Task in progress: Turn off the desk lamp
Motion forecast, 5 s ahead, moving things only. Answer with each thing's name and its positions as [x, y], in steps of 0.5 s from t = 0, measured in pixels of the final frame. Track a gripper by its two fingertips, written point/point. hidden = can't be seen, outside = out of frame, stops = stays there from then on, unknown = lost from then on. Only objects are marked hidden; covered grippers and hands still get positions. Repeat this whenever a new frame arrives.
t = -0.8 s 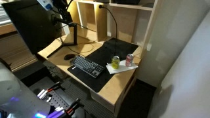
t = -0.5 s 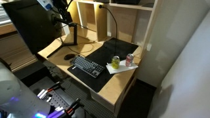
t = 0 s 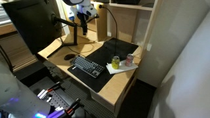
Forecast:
black robot gripper: [84, 35]/[85, 34] [87, 38]/[88, 38] [90, 40]/[91, 41] [92, 41]/[94, 41] [94, 39]/[95, 40] [95, 39]/[96, 40] [97, 40]/[98, 41] [98, 40]/[99, 41] [98, 40]/[99, 41] [98, 41]/[99, 42] [99, 42]/[100, 43]

